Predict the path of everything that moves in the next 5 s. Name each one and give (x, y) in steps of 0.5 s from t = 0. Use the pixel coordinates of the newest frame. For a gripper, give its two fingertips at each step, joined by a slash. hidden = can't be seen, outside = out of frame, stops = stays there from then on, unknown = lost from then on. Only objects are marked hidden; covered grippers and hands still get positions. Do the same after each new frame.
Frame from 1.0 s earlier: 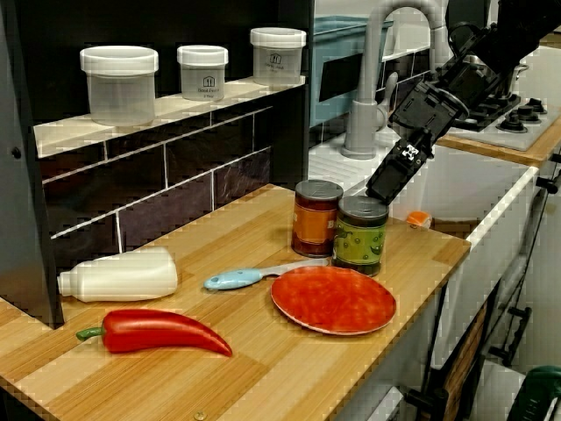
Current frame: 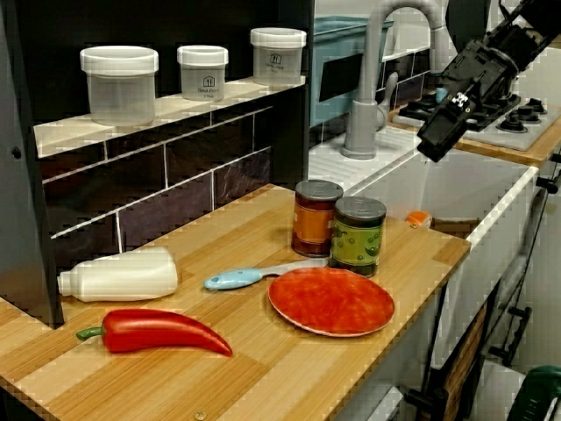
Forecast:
orange beans can: (316, 219) (316, 219) (316, 219) (316, 219) (314, 220) (313, 220) (311, 220) (304, 222) (297, 223) stops
black robot gripper: (421, 149)/(434, 160) (403, 172)/(416, 182) (385, 194)/(398, 205) (367, 217)/(380, 227) (354, 221)/(368, 231) (343, 220)/(357, 230) (332, 219)/(345, 230) (320, 223)/(333, 233) (308, 227)/(321, 236) (305, 219)/(320, 227) (309, 203)/(325, 212)

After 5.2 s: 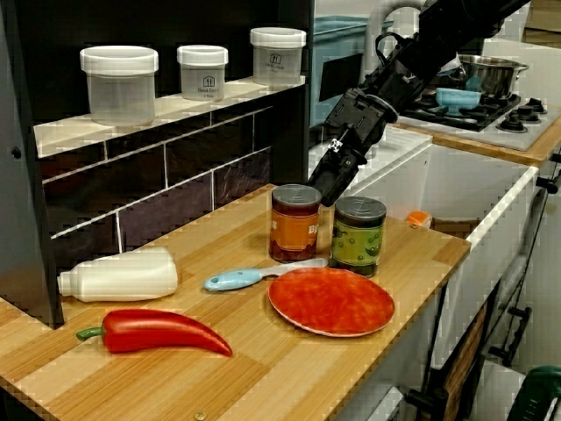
black robot gripper: (310, 196)/(327, 205) (296, 190)/(314, 199) (282, 183)/(301, 193) (280, 178)/(301, 188) (287, 172)/(309, 184) (292, 170)/(314, 182) (287, 176)/(309, 188) (289, 175)/(311, 188) (297, 171)/(316, 185) (294, 180)/(313, 194) (292, 186)/(311, 199)

